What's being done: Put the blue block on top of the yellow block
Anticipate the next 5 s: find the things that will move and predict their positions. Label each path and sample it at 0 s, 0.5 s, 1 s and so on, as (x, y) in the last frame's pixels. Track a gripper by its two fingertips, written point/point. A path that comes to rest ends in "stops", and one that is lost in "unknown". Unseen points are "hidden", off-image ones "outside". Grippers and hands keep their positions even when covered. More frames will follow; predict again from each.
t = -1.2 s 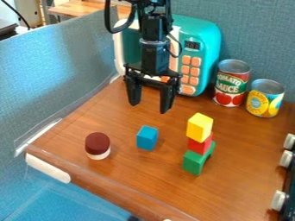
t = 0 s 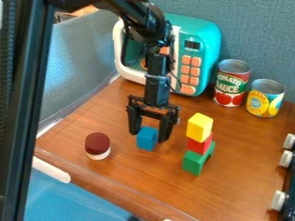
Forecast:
blue block: (147, 138) (149, 122) (150, 106) (160, 95) (175, 87) (189, 80) (199, 80) (199, 92) (201, 99) (200, 104) (201, 106)
black robot gripper: (134, 134)/(161, 142) (136, 119)/(160, 126) (139, 104)/(160, 111) (148, 93)/(169, 100) (162, 85)/(183, 92) (175, 77)/(197, 85) (184, 77)/(206, 85) (185, 89)/(206, 97) (187, 95)/(207, 104) (186, 99)/(207, 109) (187, 102)/(209, 111)

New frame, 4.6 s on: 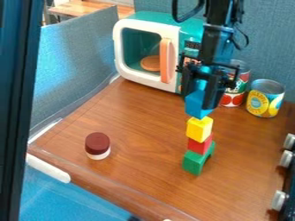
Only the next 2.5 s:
blue block: (199, 105) (202, 106) (204, 110) (204, 112) (200, 111) (200, 112)
black robot gripper: (185, 100)/(206, 109) (188, 102)/(209, 111) (190, 106)/(211, 115) (190, 108)/(211, 118) (185, 107)/(208, 116) (182, 108)/(212, 118)

